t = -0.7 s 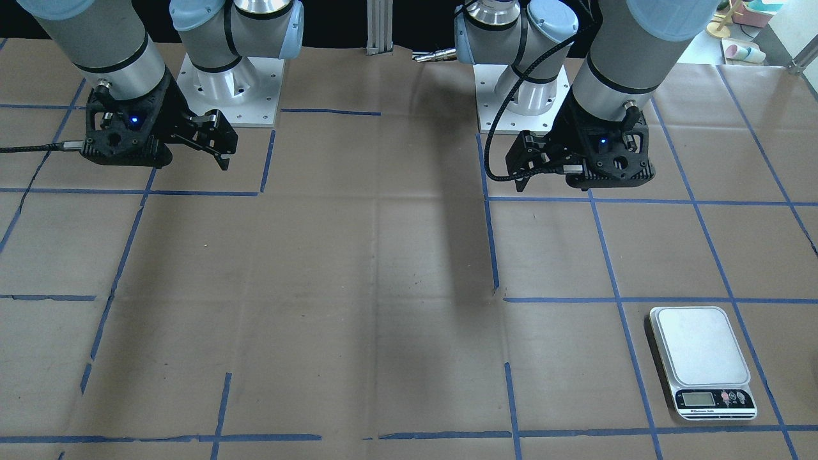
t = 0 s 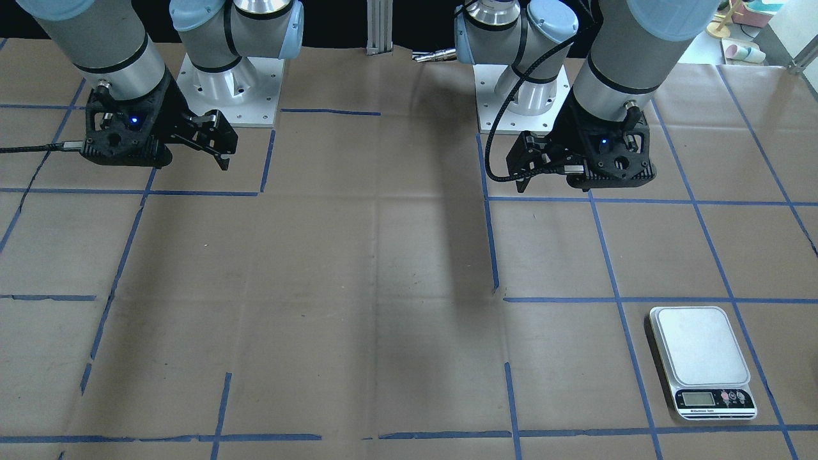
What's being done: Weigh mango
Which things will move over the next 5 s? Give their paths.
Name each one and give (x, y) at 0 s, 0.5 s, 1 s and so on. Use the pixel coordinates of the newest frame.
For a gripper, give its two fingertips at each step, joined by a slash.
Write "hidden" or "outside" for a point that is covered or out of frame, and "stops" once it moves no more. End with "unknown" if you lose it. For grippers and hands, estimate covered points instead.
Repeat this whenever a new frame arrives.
robot's left gripper: (580, 187)/(523, 188) (632, 203)/(573, 204) (781, 249)/(724, 247) outside outside outside outside outside outside outside/(816, 341) (754, 337)/(725, 338)

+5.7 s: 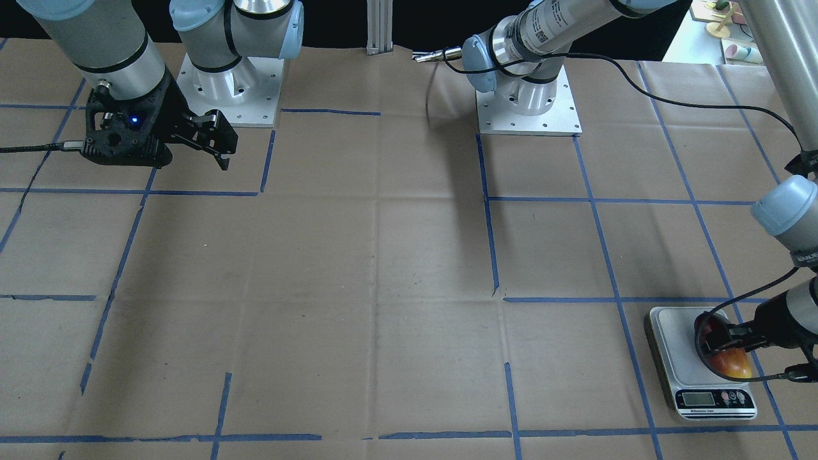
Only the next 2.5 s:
robot's left gripper: (748, 349)/(710, 352) (769, 330)/(720, 338) (692, 261)/(641, 272) (599, 213)/(542, 219) (583, 197)/(526, 200) (582, 197)/(525, 201)

